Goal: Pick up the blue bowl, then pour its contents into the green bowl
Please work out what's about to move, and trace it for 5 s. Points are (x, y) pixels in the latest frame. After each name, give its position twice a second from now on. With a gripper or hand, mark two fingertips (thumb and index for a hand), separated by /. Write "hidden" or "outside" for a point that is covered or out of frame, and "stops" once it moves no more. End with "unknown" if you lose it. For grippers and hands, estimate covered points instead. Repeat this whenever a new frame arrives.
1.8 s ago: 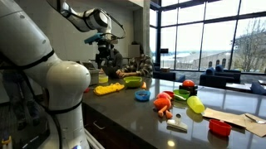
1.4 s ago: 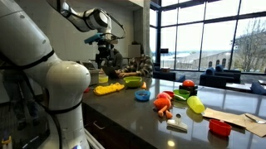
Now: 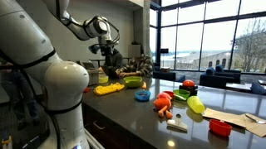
black robot gripper: (107, 68)/(114, 67) (111, 71)/(118, 69) (122, 71)/(128, 69) (124, 71)/(131, 69) (128, 74)/(135, 71) (131, 79)/(139, 77) (132, 84)/(141, 83) (131, 88)/(140, 87) (132, 92)/(141, 90) (131, 98)/(141, 94) (132, 101)/(139, 97)
human hand on the left: (10, 70)/(9, 72) (16, 78)/(15, 83) (19, 81)/(17, 85) outside outside outside outside outside outside outside outside

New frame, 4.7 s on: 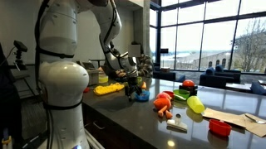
blue bowl: (143, 96) (142, 96) (141, 97) (142, 95) (140, 90) (137, 82) (132, 73) (126, 66) (123, 64) (122, 65) (121, 67)
black robot gripper: (130, 101)/(140, 96) (133, 101)/(139, 97) (135, 99)/(137, 97) (135, 95)/(137, 94) (134, 90)/(136, 89) (131, 82)/(133, 81) (128, 71)/(130, 70) (123, 64)/(124, 63) (121, 63)/(123, 62) (119, 64)/(121, 63) (118, 66)/(119, 65)
human hand on the left: outside outside outside outside outside outside (24, 56)/(27, 60) (25, 57)/(29, 61) (28, 58)/(32, 62) (30, 60)/(33, 64) (31, 64)/(33, 68)

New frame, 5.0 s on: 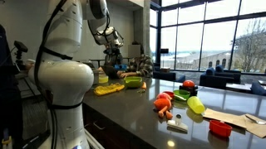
blue bowl: (121, 67) (123, 72) (122, 73) (123, 74) (124, 74) (123, 73) (122, 72) (121, 72) (125, 73) (127, 73) (128, 73)
black robot gripper: (118, 66)/(119, 65) (121, 70)/(122, 70) (120, 72)/(122, 71) (122, 72)/(124, 71) (124, 72)/(126, 72) (124, 71)/(125, 71) (122, 70)/(124, 70) (122, 70)/(124, 70) (125, 71)/(127, 71) (128, 72)/(130, 71) (129, 72)/(130, 72)
human hand on the left: (31, 64)/(33, 68) (28, 71)/(31, 74) (28, 71)/(31, 74) (28, 71)/(31, 74) (29, 71)/(32, 74) (30, 71)/(33, 74) (30, 71)/(33, 75) (30, 72)/(33, 75) (31, 73)/(33, 77) (32, 75)/(34, 79) (33, 75)/(35, 80)
human hand on the right: (123, 74)/(120, 76) (128, 74)/(125, 75) (128, 74)/(125, 75) (128, 74)/(126, 75) (129, 74)/(126, 75) (129, 74)/(126, 75) (128, 74)/(125, 76) (128, 74)/(125, 76) (124, 74)/(121, 76) stops

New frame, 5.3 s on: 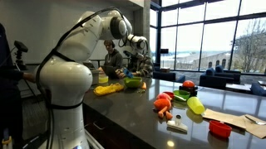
human hand on the left: (34, 75)/(36, 81) (34, 75)/(36, 81) (34, 75)/(36, 81) (35, 75)/(36, 81) (35, 76)/(36, 82) (34, 78)/(35, 85) (33, 80)/(34, 87) (33, 81)/(33, 88) (31, 82)/(32, 90) (30, 83)/(32, 91) (29, 84)/(30, 93)

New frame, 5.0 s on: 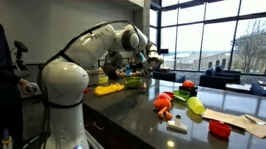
blue bowl: (128, 70) (130, 70) (131, 71) (131, 73) (131, 76) (133, 76) (138, 77) (144, 81) (148, 87) (151, 92) (151, 93)
black robot gripper: (130, 70)/(130, 69) (132, 70)/(132, 69) (133, 71)/(133, 70) (133, 73)/(133, 72) (132, 75)/(133, 74) (133, 75)/(134, 74) (137, 75)/(139, 74) (141, 79)/(143, 79) (144, 86)/(146, 85) (146, 90)/(148, 90) (145, 91)/(147, 91)
human hand on the left: (29, 84)/(30, 93) (28, 84)/(29, 93) (25, 82)/(28, 90) (21, 81)/(25, 88) (18, 78)/(24, 84) (20, 73)/(27, 77) (16, 74)/(22, 77) (10, 77)/(15, 80) (6, 79)/(10, 82) (4, 81)/(8, 85) (5, 83)/(10, 86)

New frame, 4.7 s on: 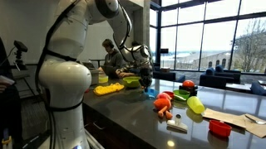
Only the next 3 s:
black robot gripper: (146, 91)/(148, 91) (144, 91)/(146, 91) (142, 91)/(144, 90) (139, 92)/(144, 91) (136, 87)/(143, 87) (132, 77)/(140, 76) (130, 69)/(138, 68)
human hand on the left: (5, 82)/(10, 86) (6, 83)/(11, 87) (6, 84)/(12, 88) (6, 81)/(11, 84) (2, 71)/(6, 72) (3, 58)/(7, 61) outside

